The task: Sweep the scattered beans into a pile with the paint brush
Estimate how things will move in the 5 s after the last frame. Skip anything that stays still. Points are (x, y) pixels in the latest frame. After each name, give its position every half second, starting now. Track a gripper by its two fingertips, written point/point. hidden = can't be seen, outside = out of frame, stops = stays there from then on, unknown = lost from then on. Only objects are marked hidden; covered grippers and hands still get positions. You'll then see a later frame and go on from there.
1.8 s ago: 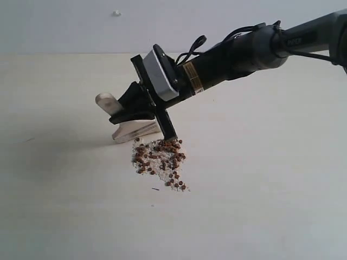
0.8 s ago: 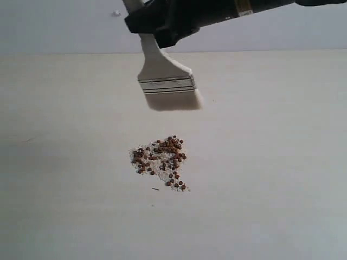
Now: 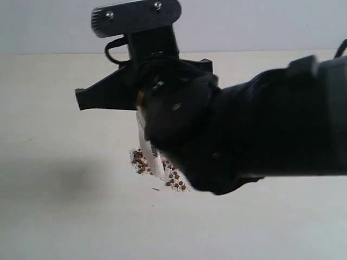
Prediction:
wide paint brush with pale handle: (151, 127) hidden hidden (119, 125) (114, 125) (107, 119) (102, 123) (82, 129) (166, 95) (192, 67) (178, 62)
robot's right gripper: (126, 70)/(134, 69) (87, 88)/(94, 86) (88, 96)/(95, 95) (106, 97)/(113, 96) (115, 89)/(122, 88) (85, 88)/(92, 86) (125, 89)/(131, 87) (51, 93)/(58, 89) (113, 111)/(120, 102) outside (147, 51)/(153, 33)

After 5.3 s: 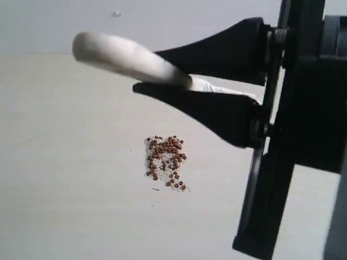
wide paint brush with pale handle: (176, 75) (189, 73) (184, 123) (175, 127) (165, 131) (158, 122) (149, 112) (130, 128) (152, 130) (197, 126) (241, 122)
brown beans and white grains: (166, 161) (166, 161) (166, 161) hidden hidden hidden (162, 153) (163, 153) hidden hidden (168, 153)
robot's right gripper: (140, 86)/(143, 67) (166, 58)/(171, 50) (163, 106)/(165, 100) (158, 150)/(159, 144) (148, 130)/(149, 125) (138, 105)/(139, 101) (106, 72)/(109, 69) (118, 85)/(124, 85) (150, 87)/(156, 87) (181, 53)/(188, 52) (233, 88)/(240, 87)

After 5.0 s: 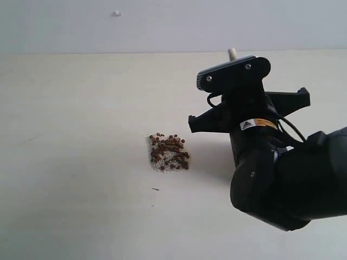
wide paint brush with pale handle: (241, 122) (218, 107) (211, 92) (259, 83) (267, 113) (246, 154) (223, 161) (223, 164) (223, 167) (223, 170) (223, 171)
robot's right gripper: (233, 88)/(240, 87) (174, 90)/(181, 89) (201, 49)/(208, 47) (237, 55)/(243, 53) (247, 82)/(251, 81) (216, 114)/(219, 115) (205, 125)/(207, 127) (201, 122)/(204, 124) (205, 129)/(215, 134) (236, 106)/(251, 108) outside

